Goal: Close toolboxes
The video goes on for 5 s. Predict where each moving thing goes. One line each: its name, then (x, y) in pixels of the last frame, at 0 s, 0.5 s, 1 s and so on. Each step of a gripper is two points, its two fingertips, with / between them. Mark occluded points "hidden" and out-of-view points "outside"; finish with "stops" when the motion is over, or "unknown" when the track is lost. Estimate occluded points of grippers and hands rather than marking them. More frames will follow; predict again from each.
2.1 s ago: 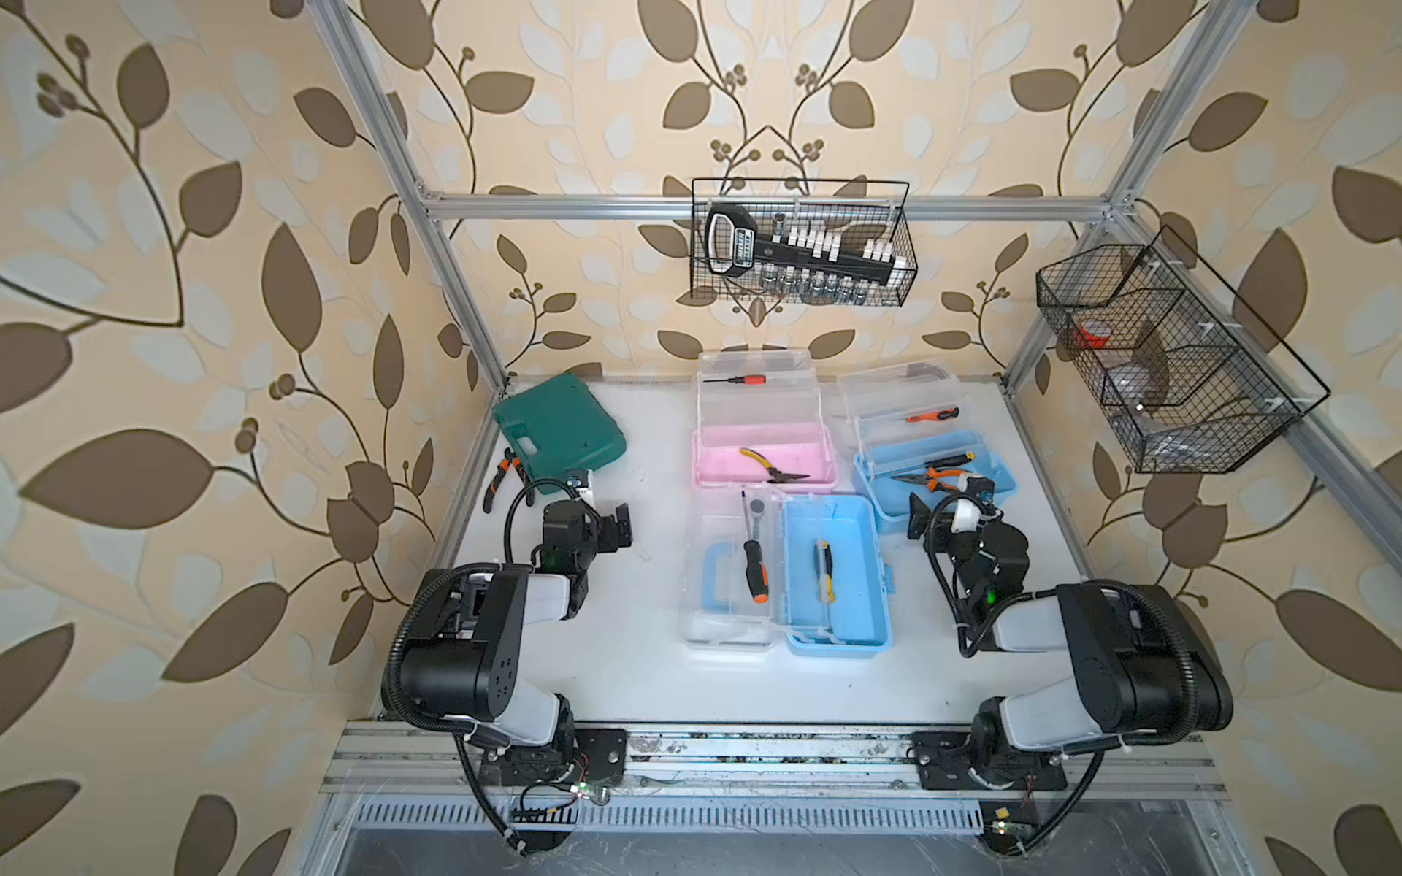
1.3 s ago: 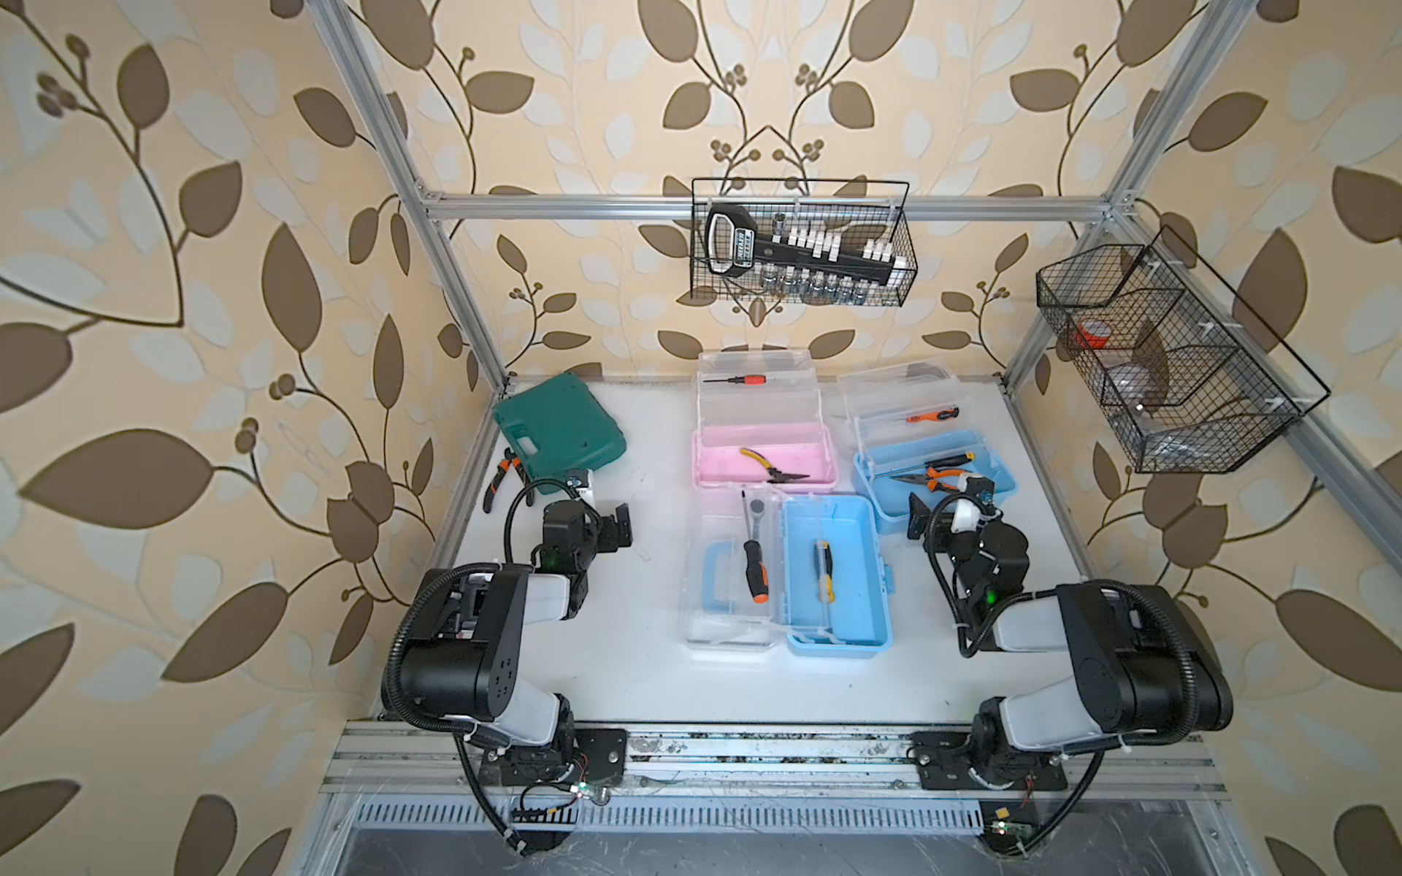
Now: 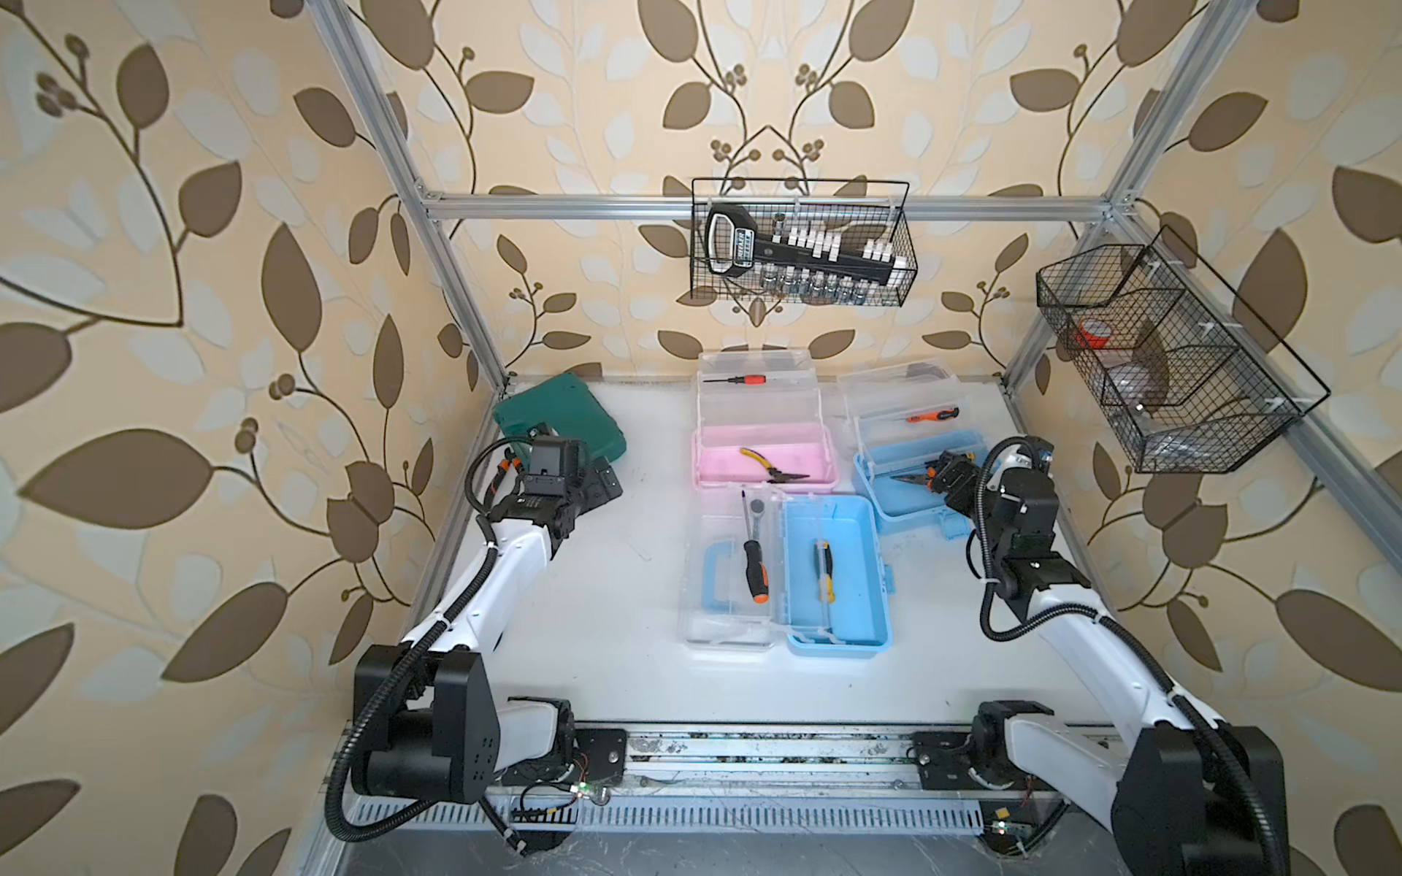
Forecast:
robot's left gripper: (557, 498)/(608, 474) (611, 527)/(664, 508) (631, 539)/(685, 521) (608, 544)/(666, 530) (628, 552)/(684, 543) (637, 537)/(695, 534) (648, 530)/(706, 527) (693, 520)/(749, 519) (677, 507)/(736, 506) (669, 517)/(721, 506) (671, 528)/(722, 514)
robot's right gripper: (943, 455)/(990, 481) (873, 502)/(915, 514) (877, 540)/(917, 553) (897, 549)/(936, 567) (889, 563)/(925, 580) (882, 564)/(919, 578) (878, 564)/(914, 578) (861, 568)/(896, 580) stops

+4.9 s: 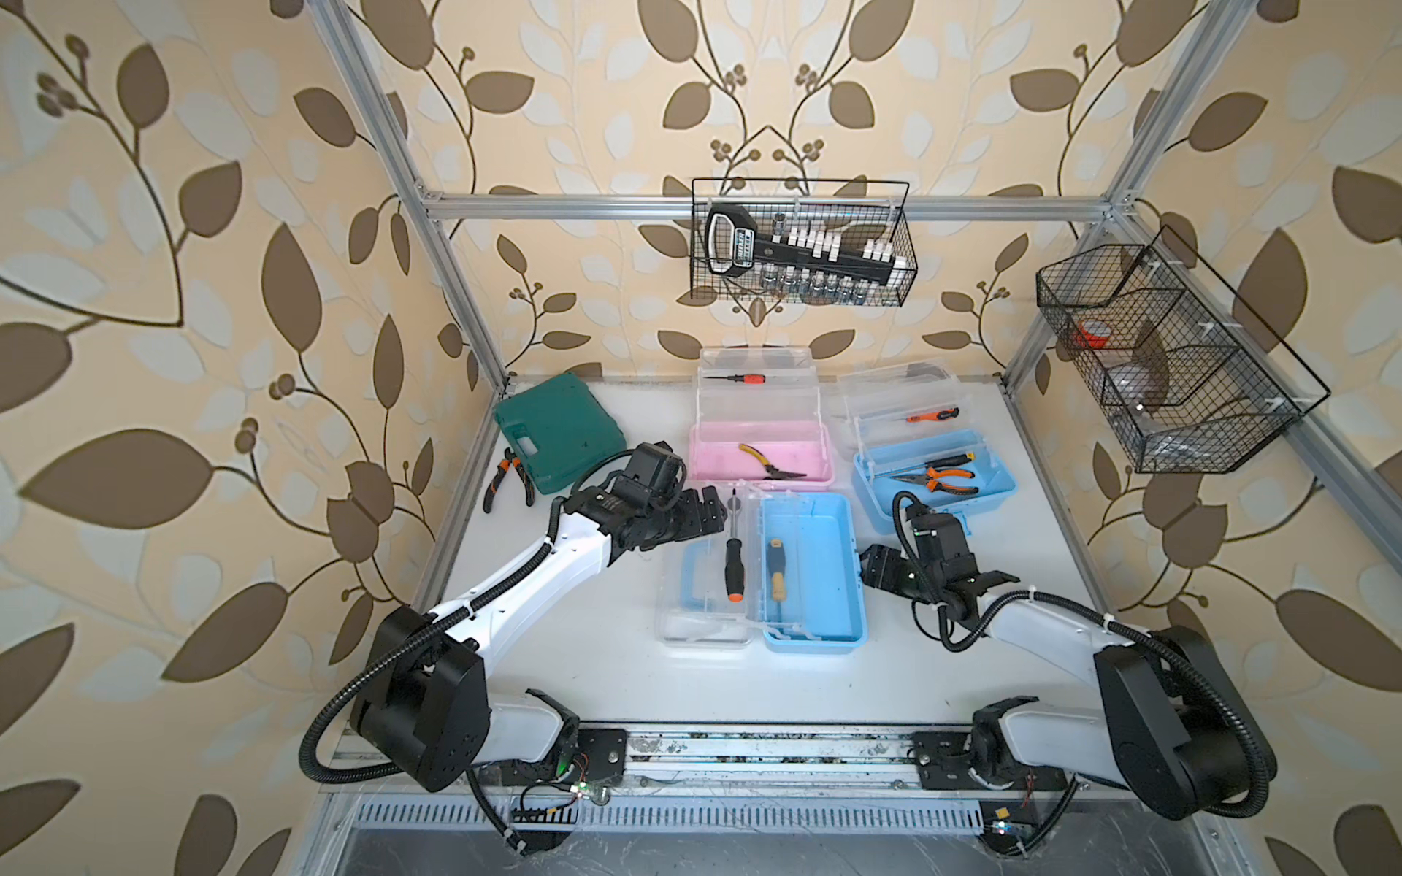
robot's left gripper: (673, 526)/(724, 513) (674, 541)/(726, 529) (704, 526)/(759, 521) (720, 519)/(777, 518) (726, 521)/(783, 523) (737, 518)/(794, 521) (719, 518)/(777, 523) stops
robot's right gripper: (855, 563)/(889, 573) (849, 565)/(882, 573) (840, 567)/(873, 574) (840, 567)/(873, 574) (852, 573)/(887, 581) (856, 575)/(883, 581) (830, 562)/(854, 566) (835, 559)/(857, 563) (850, 532)/(877, 537) (830, 513)/(856, 514) (792, 513)/(815, 510)

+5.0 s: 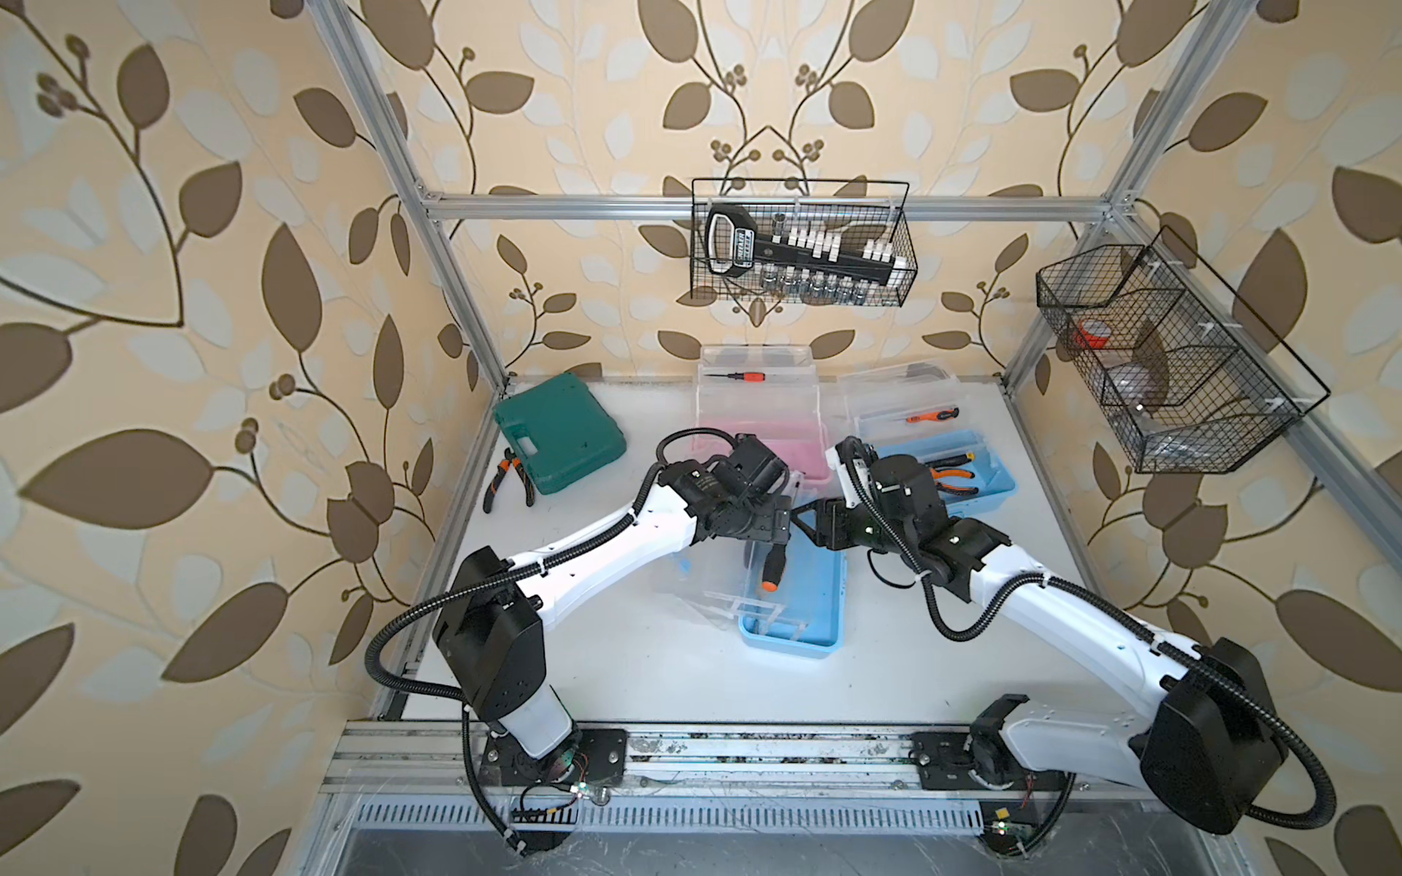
blue toolbox with clear lid: (756, 563) (760, 563) (760, 563) (771, 558) (783, 560) (793, 562) (796, 569) (791, 569) (754, 561) stops
robot's left gripper: (724, 516)/(782, 522) (726, 517)/(784, 523) (725, 510)/(785, 518) (715, 481)/(778, 489) (670, 483)/(735, 487) (696, 503)/(757, 510) (714, 517)/(772, 525) (723, 519)/(780, 526) (692, 525)/(751, 529) (700, 517)/(759, 522) (703, 527)/(760, 534)
robot's right gripper: (791, 514)/(814, 511) (790, 520)/(814, 517) (786, 516)/(810, 514) (787, 515)/(811, 513) (804, 526)/(829, 525) (828, 532)/(858, 530) (880, 531)/(918, 534) (846, 570)/(880, 571) (797, 536)/(830, 535) (805, 540)/(837, 540) (809, 578)/(837, 579)

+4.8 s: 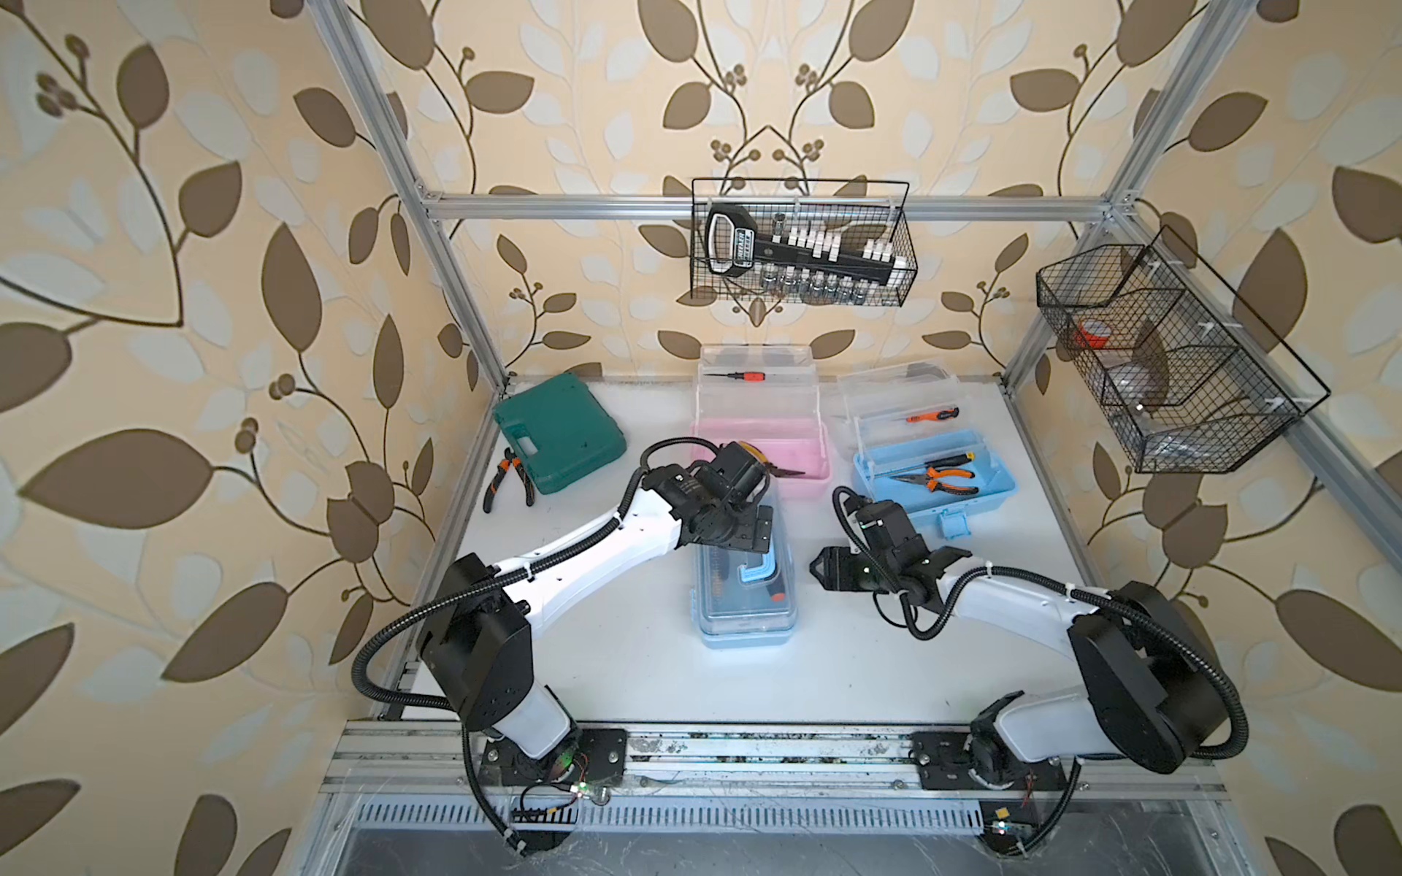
robot's right gripper: (811, 568)/(841, 569) (793, 592)/(821, 588) (792, 576)/(820, 575) (813, 565)/(845, 567) (808, 544)/(839, 543) (803, 540)/(822, 541) (799, 534)/(811, 537) (792, 533)/(797, 535) (788, 535)/(796, 537) stops

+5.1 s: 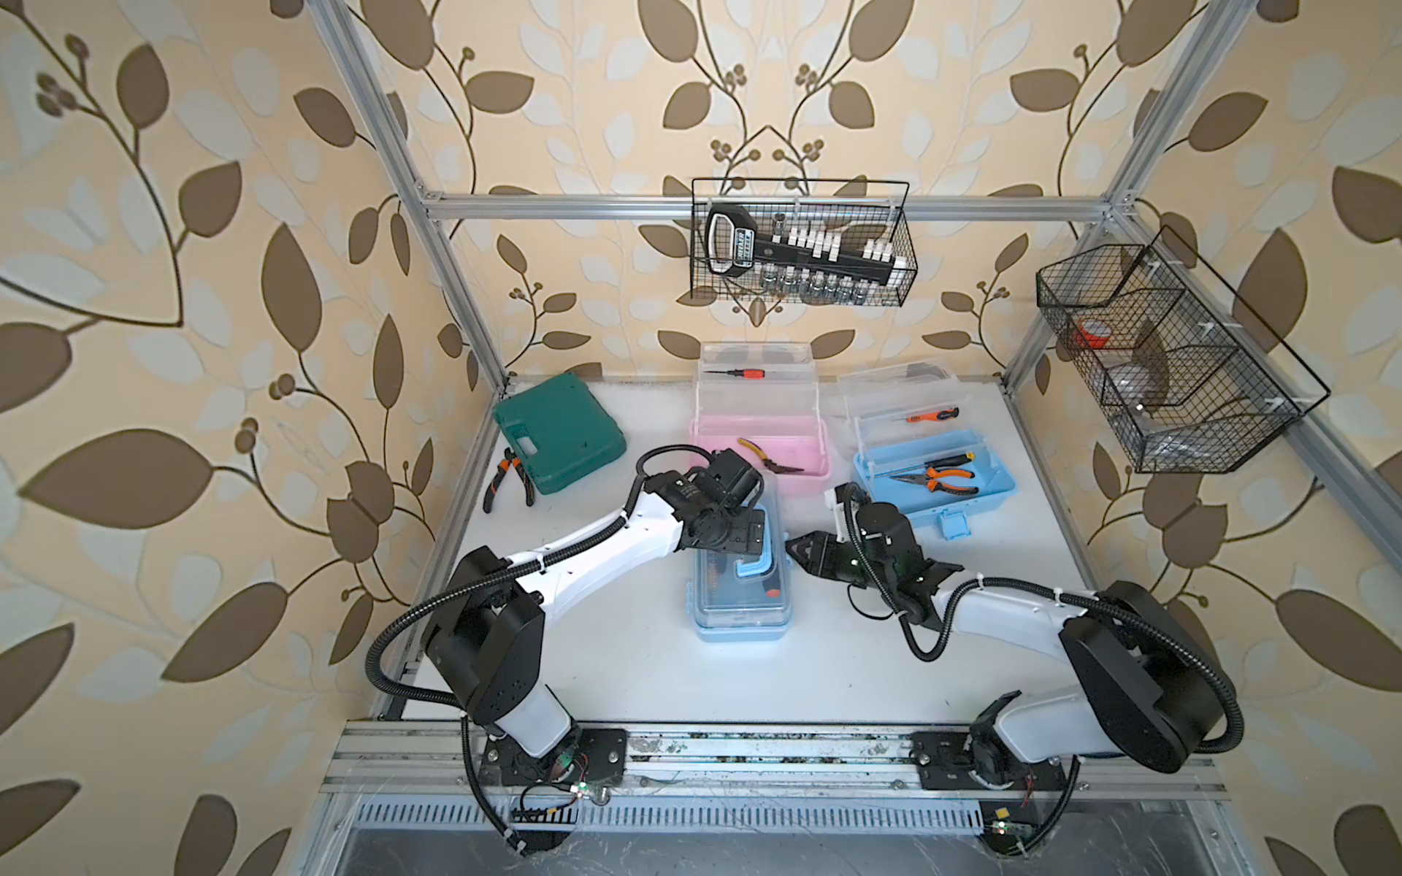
blue toolbox with clear lid: (740, 558) (743, 558) (747, 558) (749, 558) (749, 558) (749, 558) (748, 558) (745, 558) (724, 561) (687, 561) (631, 552)
robot's left gripper: (698, 532)/(755, 538) (702, 530)/(758, 537) (705, 530)/(761, 536) (709, 531)/(764, 534) (708, 531)/(764, 538) (732, 532)/(792, 548) (762, 538)/(820, 556) (756, 532)/(804, 547) (746, 537)/(778, 546) (701, 544)/(730, 548) (636, 536)/(668, 534)
robot's right gripper: (785, 546)/(796, 549) (796, 542)/(807, 545) (807, 561)/(818, 563) (789, 568)/(800, 569) (802, 549)/(828, 550) (838, 526)/(883, 533) (865, 528)/(910, 540) (863, 531)/(907, 542) stops

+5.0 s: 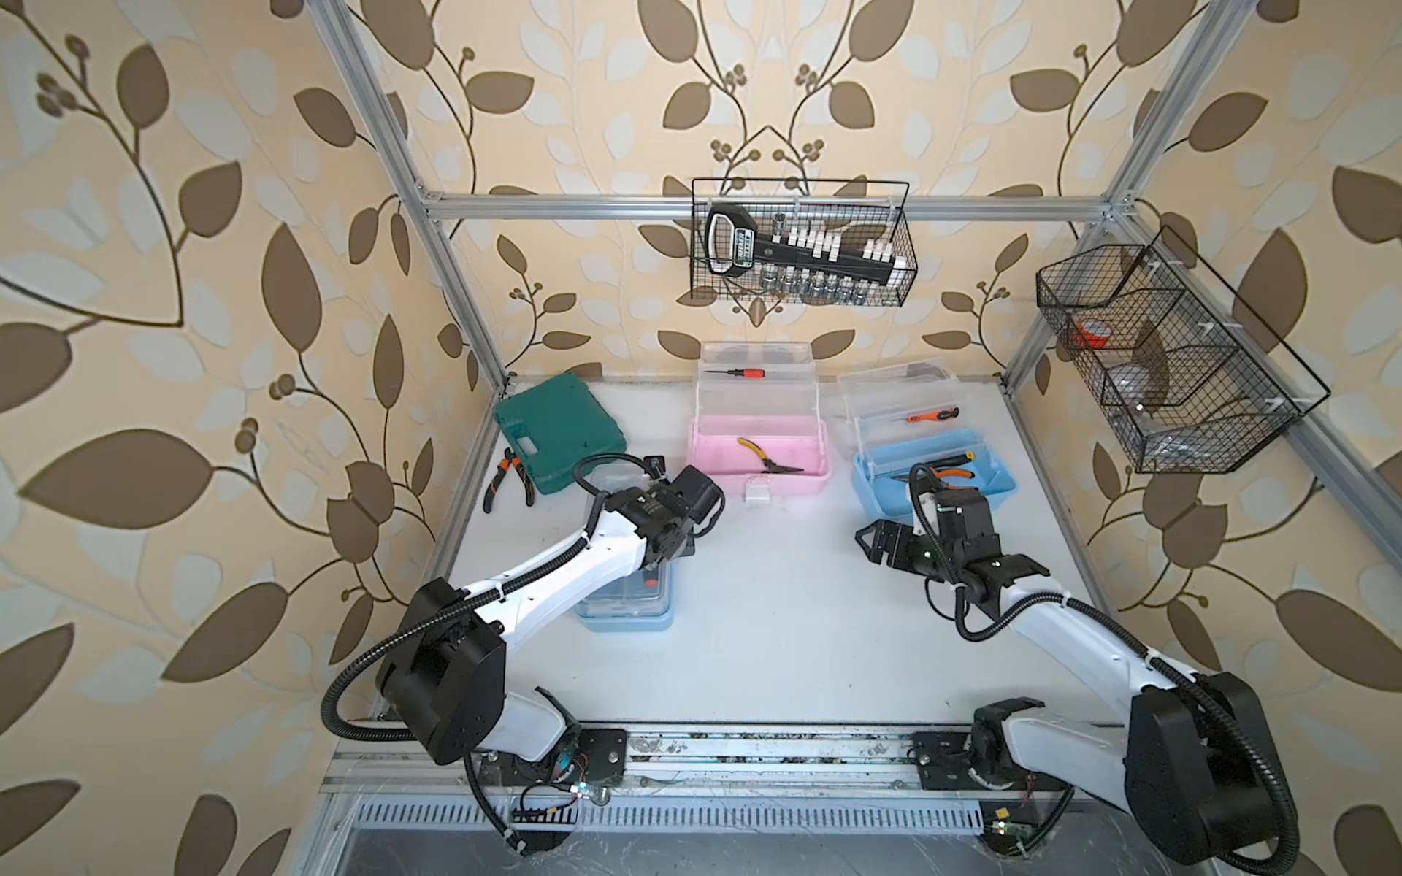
blue toolbox with clear lid: (631, 552) (624, 539) (629, 508) (633, 495) stops
pink toolbox with clear lid: (760, 418) (760, 418) (760, 418) (760, 418) (760, 419) (759, 426) (762, 457) (766, 487) (768, 493) stops
robot's left gripper: (636, 536)/(668, 534) (631, 499)/(661, 500) (637, 469)/(665, 472) (640, 455)/(669, 458) (636, 465)/(689, 466) (645, 487)/(701, 487) (653, 501)/(710, 503) (673, 526)/(729, 532) (670, 548)/(728, 557) (664, 570)/(721, 577) (669, 580)/(725, 588)
robot's right gripper: (857, 536)/(898, 546) (855, 538)/(894, 548) (851, 534)/(889, 544) (833, 502)/(870, 511) (802, 465)/(840, 470) (799, 466)/(834, 467) (805, 497)/(841, 497) (817, 545)/(858, 545) (818, 465)/(864, 465) (805, 433)/(848, 430) (805, 453)/(849, 446)

